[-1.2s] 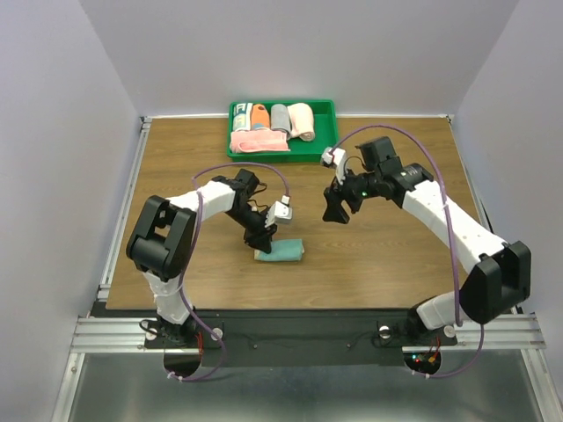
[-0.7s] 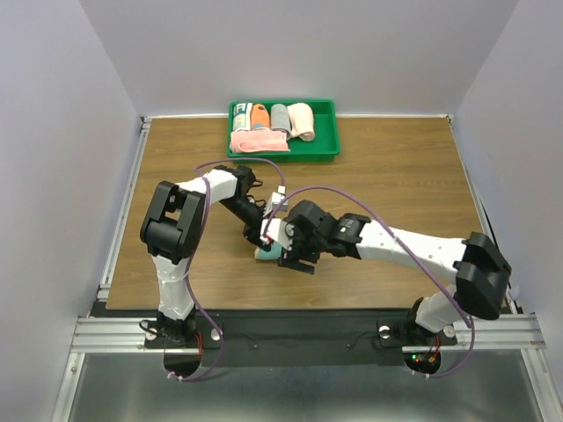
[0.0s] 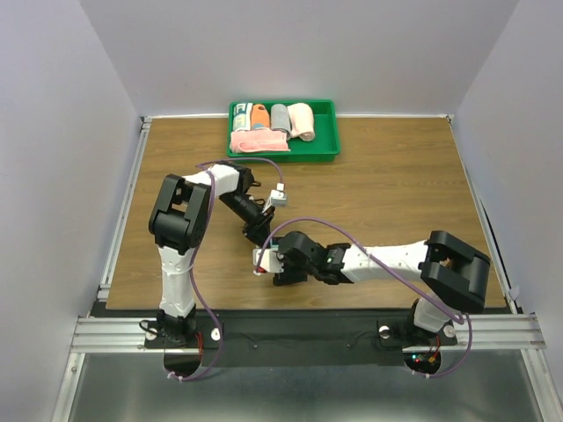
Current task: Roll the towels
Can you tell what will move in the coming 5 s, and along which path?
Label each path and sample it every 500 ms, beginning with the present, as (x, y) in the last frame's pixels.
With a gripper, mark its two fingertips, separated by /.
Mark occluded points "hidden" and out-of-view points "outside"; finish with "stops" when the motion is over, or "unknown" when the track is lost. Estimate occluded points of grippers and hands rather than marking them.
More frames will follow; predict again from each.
teal rolled towel: (280, 251) (277, 253) (275, 256) (272, 257) (271, 258) (272, 258) (278, 256) (314, 169) (344, 88) (332, 93) (325, 102)
robot's left gripper: (271, 247)/(270, 250) (269, 251)/(268, 254) (267, 254)/(266, 256) (265, 255)/(264, 258) (264, 255)/(264, 258) (265, 255)/(264, 258) (254, 231)/(253, 245) (216, 167)/(231, 191) (222, 183)/(240, 202) (224, 193)/(242, 209) (222, 195)/(241, 211)
robot's right gripper: (290, 264)/(290, 240) (289, 260)/(288, 233) (292, 268)/(289, 242) (287, 266)/(283, 245) (284, 273)/(280, 246) (280, 264)/(278, 249) (285, 260)/(285, 256) (317, 199)/(320, 196) (349, 102)/(354, 101) (342, 103)/(347, 103) (323, 127)/(327, 126)

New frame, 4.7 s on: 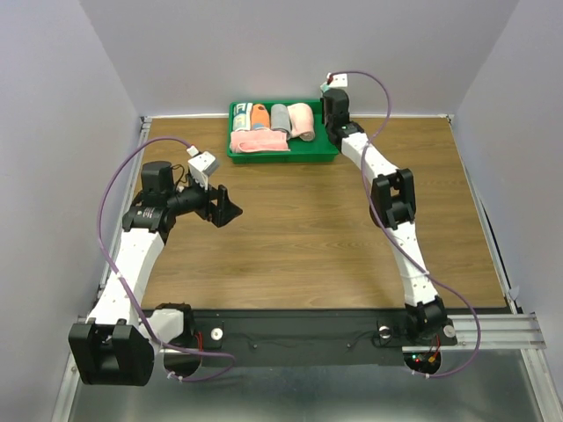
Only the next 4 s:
teal rolled towel: (327, 96) (323, 108) (318, 120) stops
robot's left gripper: (223, 195)/(242, 210) (222, 194)/(241, 211) (222, 194)/(241, 211) (221, 194)/(240, 210) (220, 193)/(240, 210) (220, 193)/(240, 209) (219, 193)/(240, 209) (218, 192)/(239, 207) (206, 176)/(231, 188)
robot's right gripper: (331, 110)/(336, 110) (321, 127)/(326, 127) (309, 131)/(328, 131) (312, 121)/(334, 121) (319, 112)/(330, 111) (321, 118)/(321, 118) (324, 135)/(324, 135) (327, 137)/(329, 137) (322, 113)/(348, 109)

